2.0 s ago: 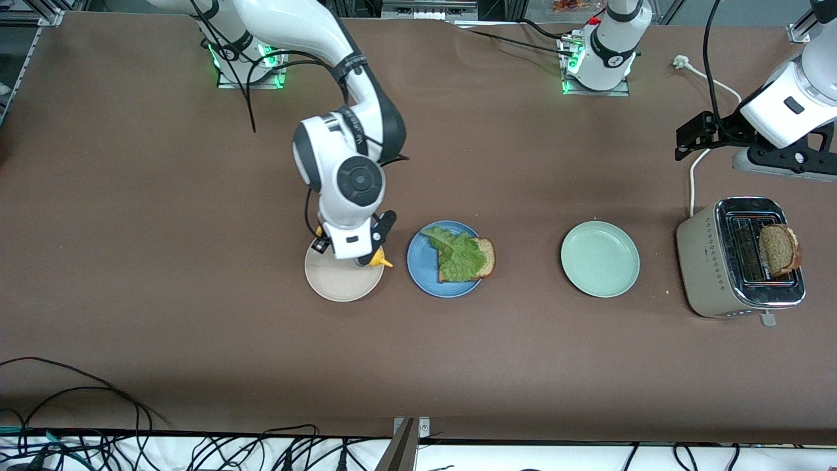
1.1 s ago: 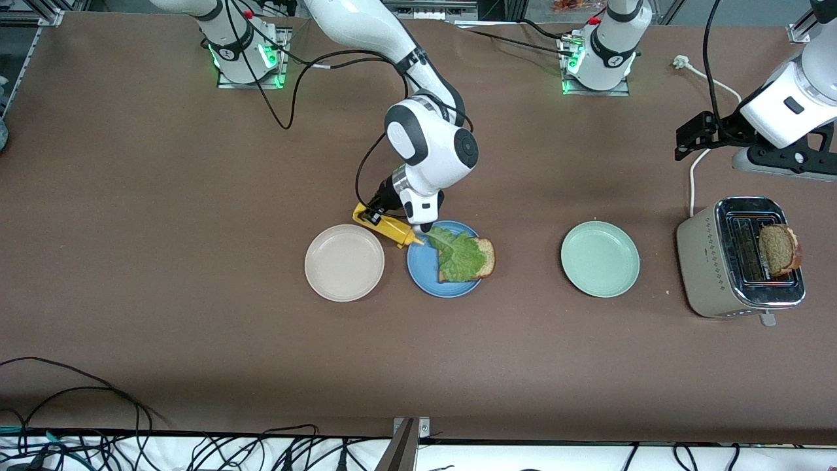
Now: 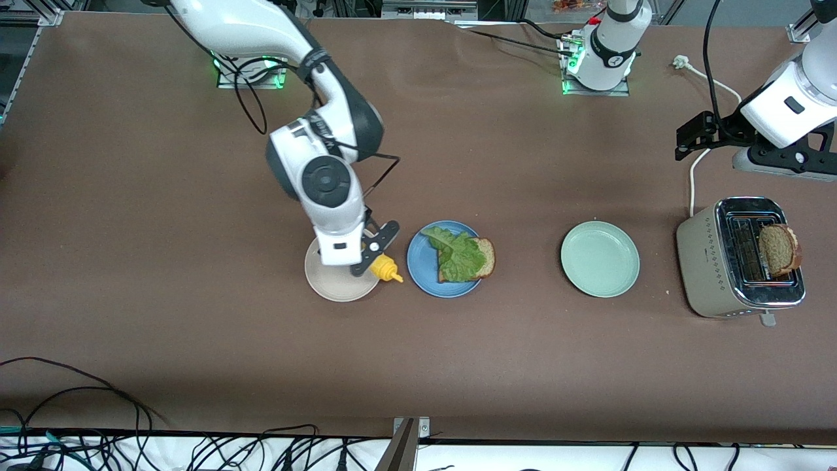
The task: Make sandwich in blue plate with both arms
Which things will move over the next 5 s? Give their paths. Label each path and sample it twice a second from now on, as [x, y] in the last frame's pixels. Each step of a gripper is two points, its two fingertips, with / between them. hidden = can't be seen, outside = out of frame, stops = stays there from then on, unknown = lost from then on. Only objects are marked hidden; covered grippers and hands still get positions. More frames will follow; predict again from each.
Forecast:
yellow mustard bottle: [368, 262] [346, 267] [319, 270] [289, 273] [261, 276] [255, 274] [267, 276] [276, 278] [281, 279] stops
robot's right gripper: [344, 247]/[351, 239] [324, 253]/[331, 245] [301, 266]/[305, 256] [269, 273]/[272, 262] [258, 278]/[259, 268] [260, 281]/[259, 271] [274, 285]/[274, 275] [289, 290]/[288, 281] [296, 289]/[296, 281] [293, 297]/[293, 276] [284, 306]/[285, 272]

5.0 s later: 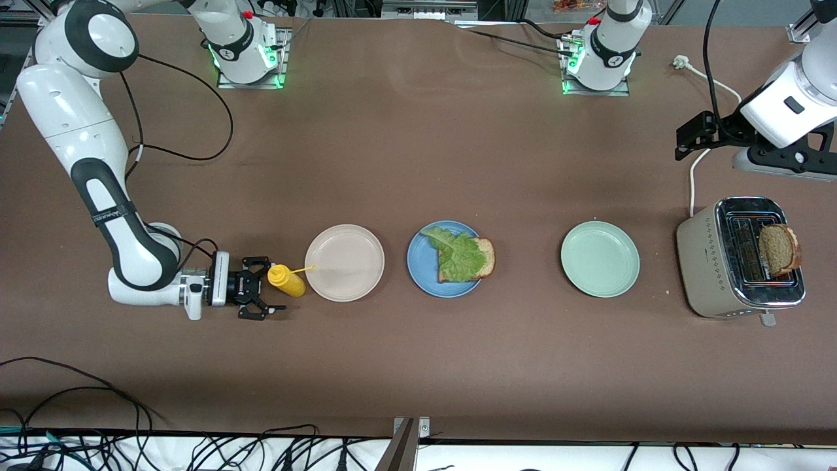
robot's left gripper: [679, 155]/[731, 162] [679, 155]/[731, 162] [679, 155]/[731, 162] [679, 155]/[731, 162] [679, 155]/[731, 162] [678, 155]/[731, 162] [678, 155]/[731, 162] [679, 155]/[732, 162] [714, 174]/[766, 177] [761, 208]/[809, 209] [770, 238]/[813, 237]
robot's right gripper: [285, 305]/[286, 272] [270, 305]/[272, 272] [235, 309]/[238, 272] [199, 300]/[212, 262] [150, 279]/[178, 249] [142, 243]/[186, 227] [110, 205]/[162, 197] [36, 198]/[91, 198] [36, 190]/[91, 192] [39, 184]/[95, 186] [31, 179]/[88, 181]

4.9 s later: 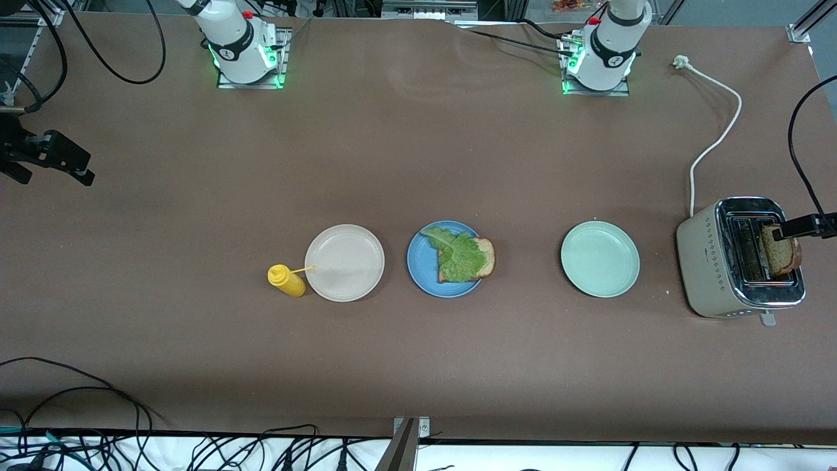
toasted bread slice: [778, 250] [778, 250] [778, 250] [777, 249] [790, 239] [762, 214] [666, 198] [554, 200] [475, 216] [456, 224] [448, 231]
robot's left gripper: [775, 235]/[819, 233] [772, 245]/[814, 245] [771, 250]/[806, 249] [778, 250]/[786, 250] [794, 243]/[798, 243] [802, 198]/[806, 199] [686, 190]/[690, 192] [569, 200]/[571, 202] [487, 222]/[488, 224] [460, 224]/[461, 226] [460, 233]/[461, 236]

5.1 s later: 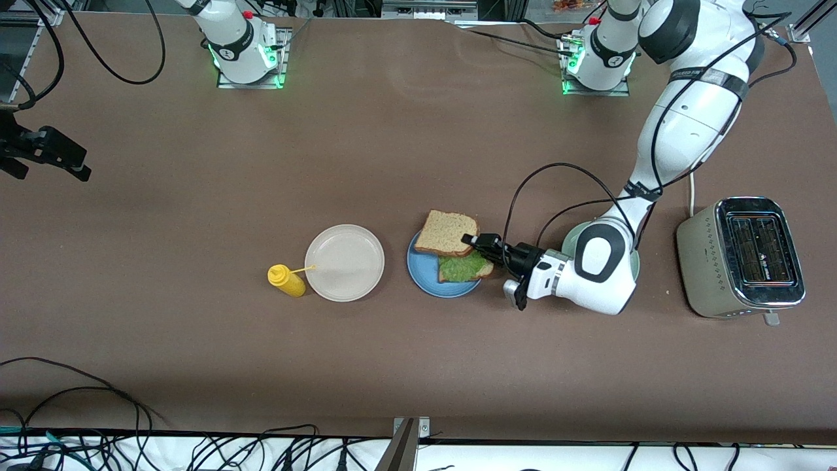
robot's left gripper: [463, 237]/[464, 239] [473, 244]/[475, 247] [481, 242]/[487, 257] [499, 242]/[511, 264] [534, 232]/[558, 256] [575, 200]/[614, 222] [611, 138]/[660, 156] [667, 145]/[719, 155] [679, 158]/[732, 166] [676, 140]/[727, 149] [676, 141]/[727, 150]
robot's right gripper: [27, 174]/[85, 176] [27, 174]/[85, 176] [27, 174]/[85, 176] [27, 174]/[85, 177] [27, 174]/[85, 177] [27, 174]/[85, 177] [27, 174]/[85, 177] [28, 174]/[86, 177] [24, 175]/[77, 178] [45, 166]/[97, 168] [59, 156]/[111, 155]

